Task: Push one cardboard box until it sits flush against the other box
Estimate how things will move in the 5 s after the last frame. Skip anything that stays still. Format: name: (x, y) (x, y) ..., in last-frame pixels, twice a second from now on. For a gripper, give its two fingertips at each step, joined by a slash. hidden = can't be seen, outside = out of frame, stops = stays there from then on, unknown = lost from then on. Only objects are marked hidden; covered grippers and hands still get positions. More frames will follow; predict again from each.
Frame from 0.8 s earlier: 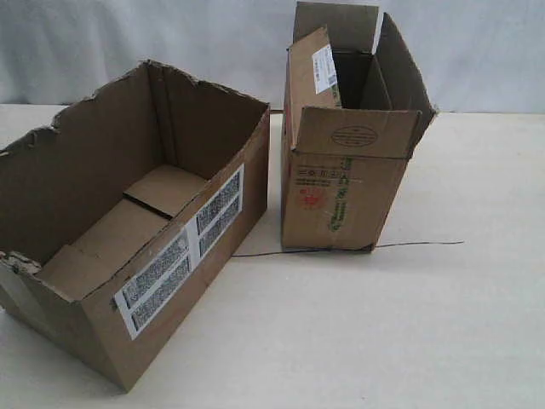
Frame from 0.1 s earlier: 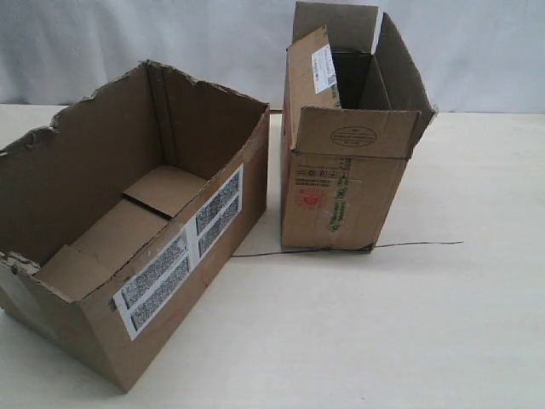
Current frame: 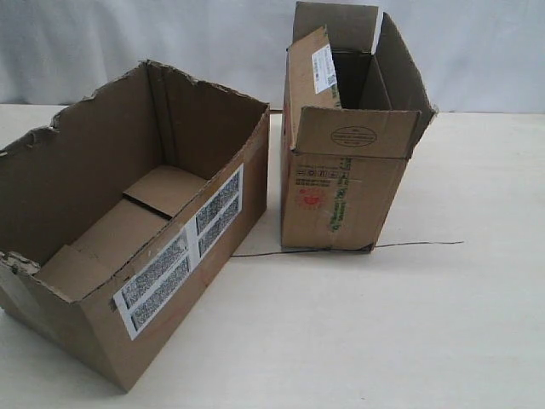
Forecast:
large torn cardboard box: (132, 217) (132, 217) (132, 217) (132, 217) (166, 176) (193, 141) (196, 136) (197, 136) (199, 135) stops
robot's left gripper: outside outside outside outside (132, 234)/(132, 234) (217, 190)/(217, 190) (233, 170)/(233, 170) (83, 146)/(83, 146) (128, 170)/(128, 170) outside outside

